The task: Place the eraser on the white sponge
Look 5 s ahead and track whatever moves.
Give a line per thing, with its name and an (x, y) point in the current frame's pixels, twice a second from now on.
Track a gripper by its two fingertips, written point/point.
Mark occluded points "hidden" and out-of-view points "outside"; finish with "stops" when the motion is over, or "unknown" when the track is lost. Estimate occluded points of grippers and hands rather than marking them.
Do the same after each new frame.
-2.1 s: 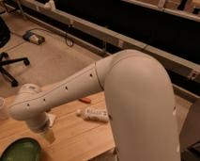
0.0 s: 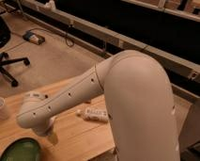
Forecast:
robot's right gripper: (55, 144)/(40, 130) (53, 143)/(44, 133) (55, 143)/(47, 132) (58, 142)/(43, 126) (52, 124)/(32, 116) (43, 112)/(20, 115) (41, 115)/(29, 117) (52, 109)/(29, 113) (54, 95)/(33, 101) (49, 98)/(30, 106) (50, 100)/(31, 108)

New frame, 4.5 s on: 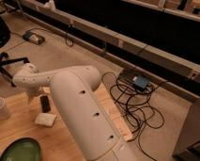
black eraser: (45, 104) (45, 104) (45, 104) (45, 104) (44, 105) (43, 107) (40, 108) (39, 109) (41, 111) (42, 112) (43, 112)
robot's right gripper: (49, 98)/(30, 106) (50, 100)/(31, 108) (51, 102)/(35, 108) (47, 104)/(42, 106) (47, 106)/(42, 108) (47, 105)/(37, 109) (44, 107)/(33, 111) (42, 109)/(37, 111) (44, 109)/(39, 110) (44, 110)/(39, 112) (44, 111)/(39, 113)

